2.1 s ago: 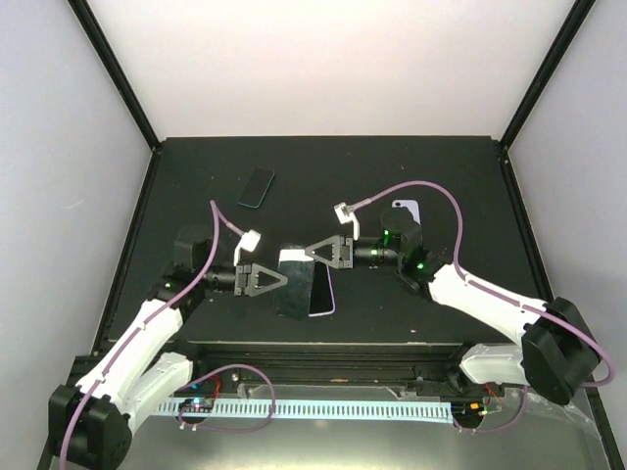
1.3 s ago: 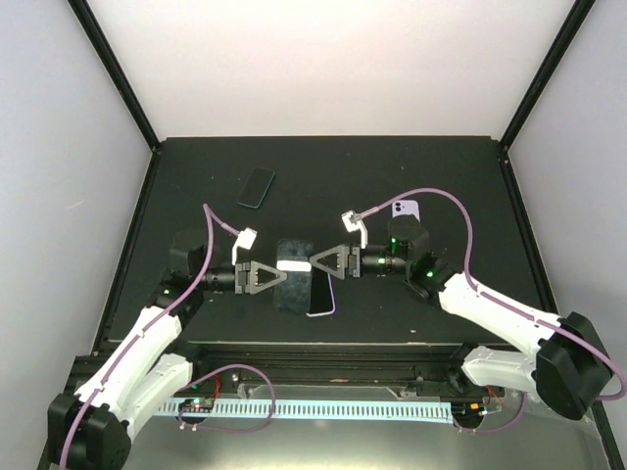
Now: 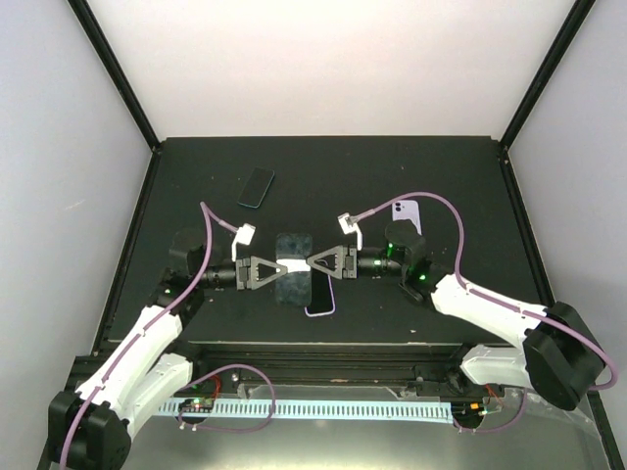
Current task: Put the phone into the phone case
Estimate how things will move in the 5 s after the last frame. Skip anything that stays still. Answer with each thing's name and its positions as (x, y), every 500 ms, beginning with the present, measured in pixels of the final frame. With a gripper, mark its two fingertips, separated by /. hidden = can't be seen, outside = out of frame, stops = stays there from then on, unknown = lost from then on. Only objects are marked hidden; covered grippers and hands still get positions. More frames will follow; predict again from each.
black-cased phone: (293, 269) (294, 268) (328, 276) (353, 282) stops
robot's left gripper: (285, 269)/(286, 269) (286, 269)/(287, 270) (274, 262)/(288, 263) (267, 269)/(287, 267) (265, 269)/(286, 266) (260, 267)/(282, 265) (257, 267)/(279, 265) (255, 267)/(279, 265) (242, 258)/(271, 253) (231, 204)/(264, 201) (234, 191)/(265, 192)
robot's right gripper: (308, 262)/(311, 261) (305, 259)/(305, 259) (335, 262)/(336, 262) (357, 274)/(358, 274) (358, 269)/(369, 271) (355, 261)/(355, 261) (325, 253)/(325, 253) (322, 260)/(322, 260) (325, 251)/(337, 250) (333, 246)/(363, 242) (342, 241)/(372, 235)

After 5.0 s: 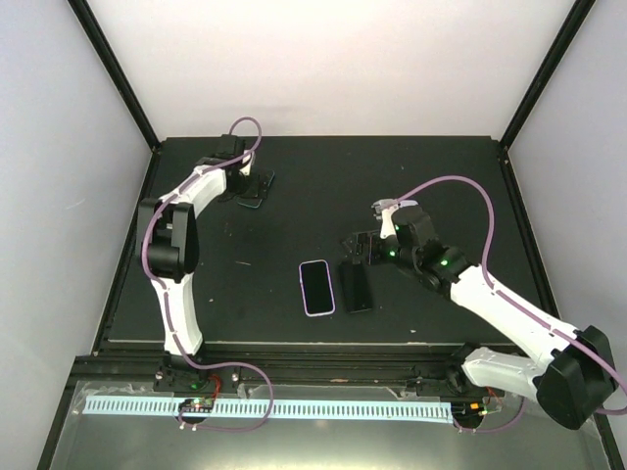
teal-edged dark phone: (256, 188) (256, 188) (256, 188) (256, 188) (256, 188) (256, 188) (258, 188) (258, 188) (258, 188) (258, 188) (259, 210)
robot's left gripper: (234, 191)/(265, 191) (239, 191)/(267, 192) (240, 195)/(266, 195) (234, 198)/(261, 197) (238, 202)/(263, 201) (244, 207)/(269, 207) (239, 200)/(269, 201) (236, 200)/(265, 202) (239, 200)/(265, 204) (240, 202)/(264, 205) (242, 226)/(266, 227)
robot's right gripper: (341, 241)/(372, 236) (344, 239)/(376, 234) (350, 235)/(382, 230) (354, 231)/(387, 225) (358, 229)/(391, 222) (358, 229)/(392, 222) (357, 229)/(391, 222) (362, 225)/(397, 218) (366, 224)/(402, 216) (369, 223)/(404, 216) (372, 221)/(409, 216)

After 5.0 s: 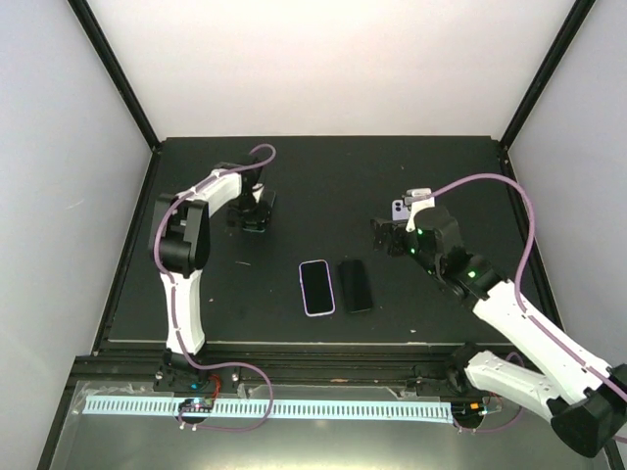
teal-edged dark phone: (259, 211) (265, 240) (279, 248) (289, 252) stops
lavender phone case: (407, 223) (407, 223) (407, 223) (407, 223) (407, 223) (397, 223) (372, 222) (329, 238) (311, 243) (302, 245) (288, 251)
robot's left gripper: (242, 228)/(267, 229) (246, 259)/(272, 259) (265, 268)/(291, 266) (274, 268)/(300, 263) (273, 255)/(302, 249) (263, 251)/(291, 244) (272, 248)/(293, 243) (289, 238)/(297, 234) (296, 235)/(297, 232) (297, 234)/(298, 233) (290, 238)/(291, 238)
robot's right gripper: (373, 220)/(411, 216) (394, 215)/(429, 217) (401, 219)/(433, 223) (396, 221)/(424, 225) (393, 225)/(421, 227) (394, 229)/(419, 230) (371, 222)/(396, 222) (318, 254)/(333, 252) (306, 252)/(316, 250) (301, 255)/(310, 254) (303, 251)/(320, 250)

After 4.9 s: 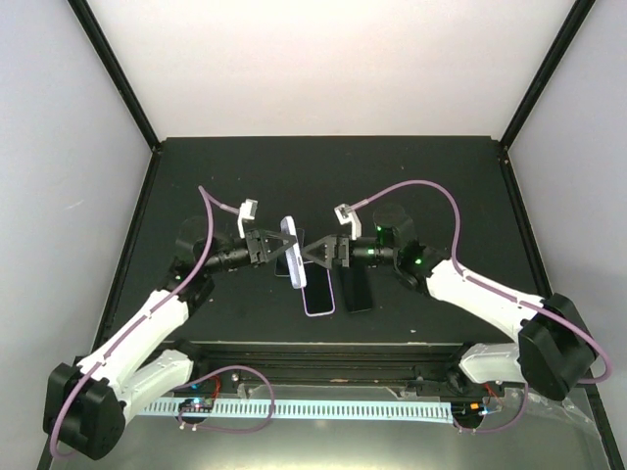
teal-edged dark phone: (290, 253) (290, 253) (290, 253) (290, 253) (289, 252) (291, 252) (294, 256) (288, 268) (279, 274) (274, 279) (270, 282)
lavender phone case: (293, 252) (262, 264) (253, 280) (255, 288) (258, 287) (258, 287) (260, 287) (268, 286) stops
robot's left gripper: (294, 238)/(294, 238) (265, 253)/(265, 253) (260, 273)/(261, 273) (266, 275)/(266, 275) (258, 272)/(272, 265) (243, 283)/(260, 274) (244, 288)/(257, 281) (251, 289)/(263, 281) (246, 285)/(259, 276) (252, 284)/(263, 276) (254, 287)/(264, 279)
robot's right gripper: (302, 252)/(317, 251) (303, 249)/(318, 249) (303, 253)/(310, 254) (300, 251)/(307, 253) (298, 250)/(300, 250) (298, 246)/(298, 246) (308, 250)/(309, 251) (297, 262)/(298, 262) (282, 269)/(283, 270) (276, 275)/(277, 275) (276, 275)/(277, 275)

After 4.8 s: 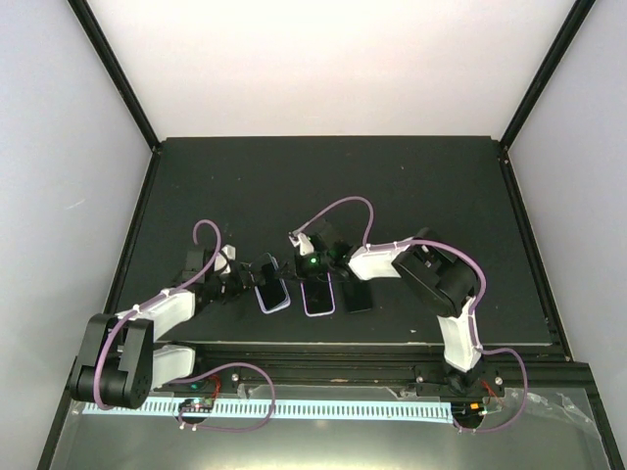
robot's left gripper: (253, 284)/(263, 277) (255, 288)/(262, 281) (258, 291)/(263, 286) stops
robot's right gripper: (276, 274)/(277, 275) (275, 276)/(276, 277) (278, 280)/(283, 281) (274, 276)/(290, 276) (269, 278)/(285, 279) (267, 268)/(279, 273) (264, 268)/(275, 273) (265, 270)/(275, 273) (266, 288)/(272, 290) (267, 288)/(273, 290) (274, 289)/(278, 290)

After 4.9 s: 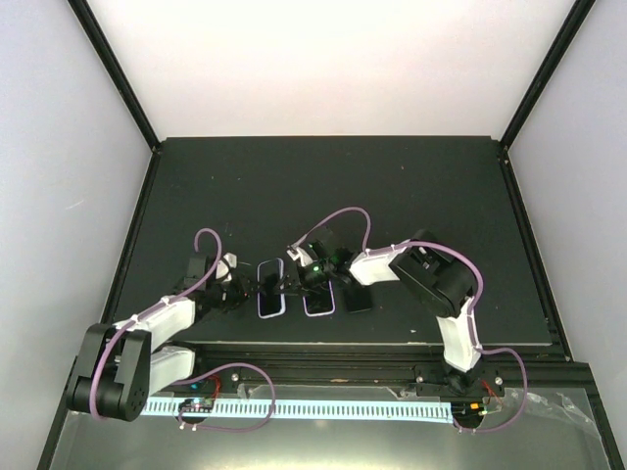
teal-edged dark phone: (271, 288) (283, 265) (281, 261) (283, 258) (283, 256) (285, 265) (287, 279) (289, 284) (289, 277) (288, 273) (290, 270)
lavender phone case: (271, 288) (283, 265) (281, 261) (283, 258) (283, 256) (285, 265) (287, 279) (289, 284) (289, 277) (288, 273) (290, 270)
robot's left gripper: (256, 292)/(262, 287) (263, 284)/(272, 276) (277, 264)/(278, 262) (279, 260)/(279, 259) (278, 256)/(278, 256) (279, 264)/(279, 264) (282, 282)/(282, 282) (283, 283)/(283, 284) (283, 277)/(283, 278) (282, 268)/(283, 268) (280, 265)/(282, 266)
robot's right gripper: (275, 290)/(278, 291) (289, 271)/(291, 271) (290, 267)/(291, 267) (298, 280)/(301, 282) (297, 283)/(297, 283) (300, 276)/(303, 275) (302, 257)/(305, 257) (306, 255)/(306, 254) (309, 258)/(313, 255) (300, 268)/(301, 268) (301, 271)/(301, 271)

